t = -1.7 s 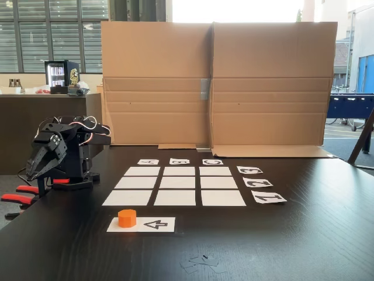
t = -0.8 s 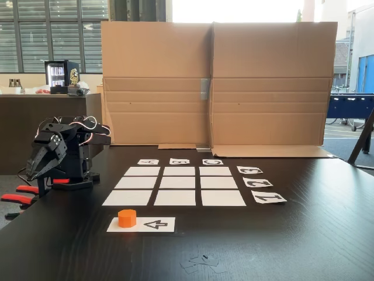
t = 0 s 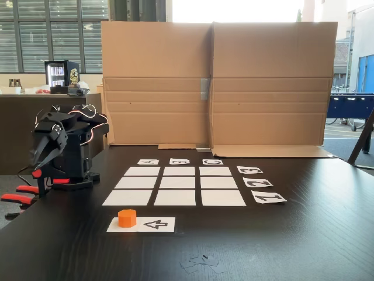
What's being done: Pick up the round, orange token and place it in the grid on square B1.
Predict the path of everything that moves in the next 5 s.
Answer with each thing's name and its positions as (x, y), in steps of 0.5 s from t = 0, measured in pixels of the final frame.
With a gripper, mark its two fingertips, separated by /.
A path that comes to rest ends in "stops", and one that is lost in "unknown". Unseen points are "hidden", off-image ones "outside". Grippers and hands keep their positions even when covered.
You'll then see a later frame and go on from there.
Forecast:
black robot gripper: (32, 169)/(34, 169) (42, 160)/(44, 159) (51, 151)/(51, 145) (63, 154)/(65, 133) (78, 169)/(88, 144) (93, 187)/(112, 169) (101, 196)/(125, 181) (109, 205)/(138, 193) (116, 214)/(151, 205) (117, 216)/(142, 213) (117, 217)/(132, 221)

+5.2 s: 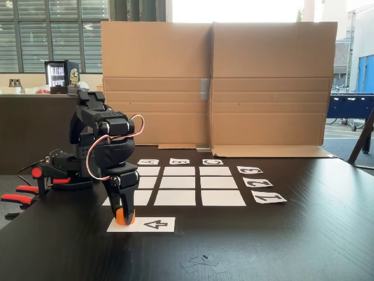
round orange token: (125, 217) (113, 187) (127, 153) (160, 146) (163, 167) (165, 183) (168, 191) (170, 195) stops
black robot gripper: (117, 218)/(128, 224) (105, 188)/(116, 191) (118, 158)/(132, 154) (152, 152)/(167, 146) (155, 172)/(170, 170) (156, 187)/(172, 187) (159, 195)/(175, 196) (156, 196)/(193, 193) (138, 176)/(173, 151) (104, 173)/(129, 151) (67, 176)/(81, 165)

